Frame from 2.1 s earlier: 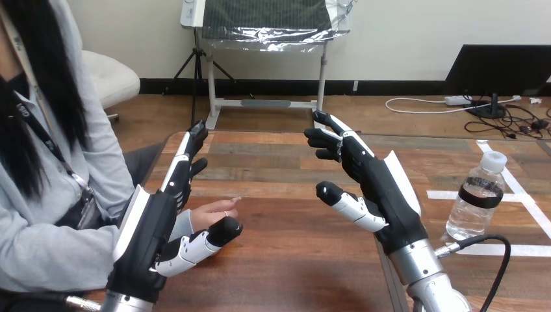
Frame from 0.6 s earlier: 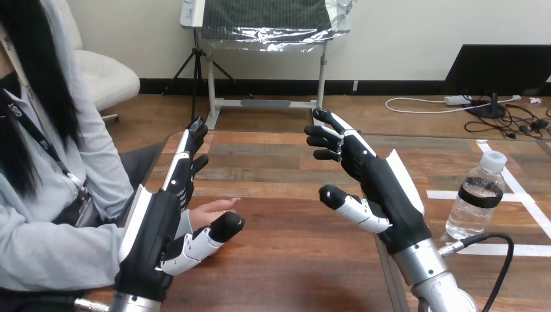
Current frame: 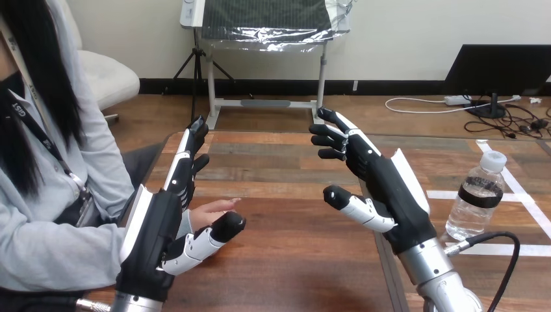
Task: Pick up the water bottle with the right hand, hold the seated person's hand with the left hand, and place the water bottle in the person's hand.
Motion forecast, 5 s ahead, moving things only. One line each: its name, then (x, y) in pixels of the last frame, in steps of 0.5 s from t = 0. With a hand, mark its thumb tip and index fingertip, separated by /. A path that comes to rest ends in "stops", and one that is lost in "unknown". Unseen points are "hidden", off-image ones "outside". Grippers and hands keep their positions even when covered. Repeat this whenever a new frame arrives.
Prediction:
right robot hand: (327, 192)/(319, 112) (328, 192)/(321, 112) (327, 193)/(321, 112) (325, 195)/(319, 112) (323, 197)/(316, 113) (323, 198)/(316, 113) (323, 203)/(317, 116) (335, 194)/(336, 107) (362, 177)/(375, 86) (399, 153)/(427, 57) (424, 134)/(463, 36)

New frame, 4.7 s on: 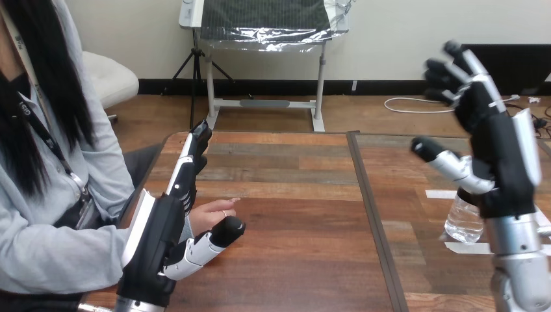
left robot hand: (240, 225)/(205, 122) (240, 225)/(205, 122) (240, 224)/(205, 123) (237, 223)/(201, 122) (234, 220)/(197, 120) (231, 218)/(193, 119) (228, 216)/(189, 116) (225, 218)/(184, 115) (223, 222)/(182, 117) (221, 226)/(179, 118) (220, 228)/(177, 117)
right robot hand: (414, 144)/(448, 46) (431, 128)/(474, 29) (441, 117)/(495, 16) (447, 109)/(516, 11) (460, 105)/(532, 19) (476, 103)/(548, 30) (481, 107)/(549, 57) (480, 113)/(541, 88) (469, 129)/(533, 107) (459, 145)/(524, 126) (454, 157)/(511, 142)

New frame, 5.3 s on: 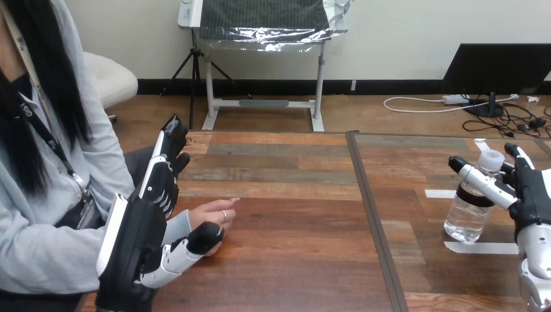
clear water bottle with black band: (475, 198) (475, 198) (475, 198) (475, 198) (475, 198) (474, 199) (474, 199) (472, 200) (470, 197) (468, 193) (464, 185)
left robot hand: (219, 229)/(176, 116) (217, 234)/(174, 116) (215, 234)/(172, 116) (213, 233)/(168, 114) (211, 233)/(164, 114) (206, 234)/(158, 111) (202, 234)/(150, 109) (201, 237)/(146, 109) (204, 239)/(148, 109) (208, 242)/(152, 110) (213, 244)/(157, 112)
right robot hand: (451, 161)/(507, 147) (449, 165)/(501, 151) (445, 172)/(501, 157) (442, 181)/(499, 163) (437, 196)/(495, 171) (430, 211)/(491, 184) (432, 213)/(491, 186) (440, 210)/(490, 191) (442, 206)/(488, 192) (439, 199)/(485, 189) (434, 191)/(481, 181)

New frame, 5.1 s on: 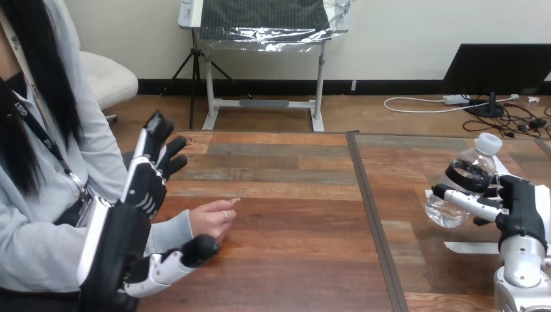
clear water bottle with black band: (463, 183) (456, 179) (449, 176) (438, 172) (429, 167) (425, 163) (421, 159) (419, 154) (420, 145) (421, 133) (421, 120)
left robot hand: (214, 244)/(158, 112) (228, 249)/(177, 122) (245, 255)/(195, 141) (236, 266)/(199, 155) (225, 273)/(201, 167) (208, 270)/(195, 169) (190, 266)/(190, 172) (190, 258)/(195, 170) (192, 262)/(196, 183) (192, 270)/(196, 203) (190, 273)/(195, 211)
right robot hand: (433, 189)/(480, 179) (427, 186)/(474, 174) (420, 184)/(466, 169) (410, 181)/(456, 164) (401, 177)/(447, 159) (398, 173)/(443, 155) (394, 170)/(439, 150) (392, 166)/(437, 146) (392, 157)/(438, 136) (392, 146)/(438, 123) (392, 134)/(439, 109)
person's hand with ring: (240, 200)/(235, 214) (240, 201)/(235, 215) (241, 201)/(236, 215) (242, 203)/(236, 217) (242, 205)/(236, 218) (242, 207)/(236, 219) stops

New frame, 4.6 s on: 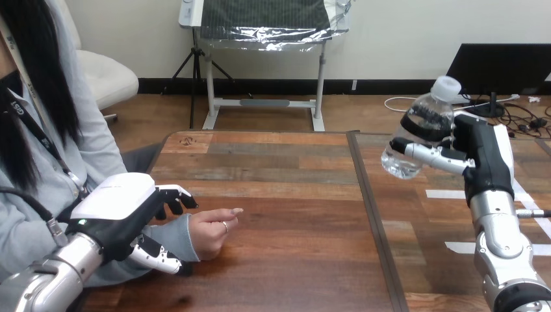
clear water bottle with black band: (420, 130) (421, 117) (425, 108) (429, 99) (431, 93) (430, 91) (421, 93) (401, 100) (381, 106) (362, 121) (343, 137)
left robot hand: (190, 271)/(195, 205) (189, 273)/(195, 213) (186, 285)/(188, 218) (185, 290)/(184, 222) (185, 290)/(183, 222) (183, 290)/(185, 222) (183, 288)/(187, 223) (183, 288)/(188, 228) (184, 287)/(188, 232) (188, 284)/(191, 228) (194, 280)/(195, 221)
right robot hand: (392, 143)/(438, 120) (392, 132)/(439, 106) (395, 123)/(444, 96) (398, 114)/(449, 87) (400, 108)/(451, 81) (399, 106)/(451, 78) (389, 109)/(441, 81) (371, 118)/(421, 86) (352, 126)/(401, 91) (336, 141)/(380, 103) (320, 158)/(360, 117)
person's hand with ring: (243, 210)/(237, 221) (244, 211)/(238, 222) (247, 215)/(239, 225) (252, 221)/(242, 228) (256, 225)/(245, 231) (259, 225)/(248, 232) (261, 228)/(250, 236) (261, 237)/(252, 248) (262, 245)/(254, 259) (261, 229)/(268, 257) (261, 207)/(285, 252)

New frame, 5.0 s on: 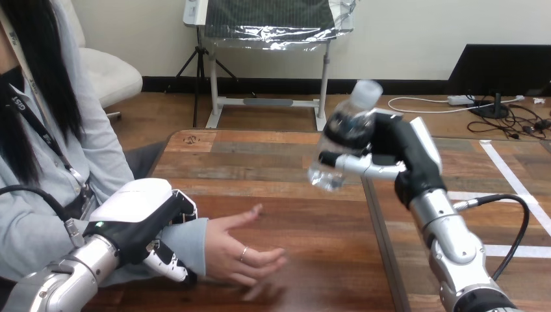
clear water bottle with black band: (343, 137) (334, 145) (326, 149) (314, 158) (303, 173) (298, 183) (297, 189) (296, 188) (295, 184) stops
left robot hand: (194, 280)/(195, 221) (198, 274)/(200, 214) (205, 261)/(206, 199) (211, 245)/(212, 182) (217, 232)/(217, 171) (221, 228)/(220, 168) (223, 228)/(223, 170) (225, 229)/(226, 169) stops
right robot hand: (320, 158)/(360, 117) (313, 166)/(348, 124) (305, 171)/(339, 128) (294, 178)/(326, 134) (285, 196)/(313, 148) (281, 208)/(308, 158) (280, 216)/(307, 165) (277, 215)/(308, 164) (274, 210)/(309, 161) stops
person's hand with ring: (261, 207)/(285, 252) (261, 200)/(296, 252) (266, 183)/(308, 239) (271, 163)/(316, 219) (275, 155)/(317, 218) (281, 154)/(320, 220) (286, 156)/(324, 221) (288, 158)/(321, 208) (288, 160)/(316, 191) (288, 160)/(314, 187) (288, 158)/(314, 187)

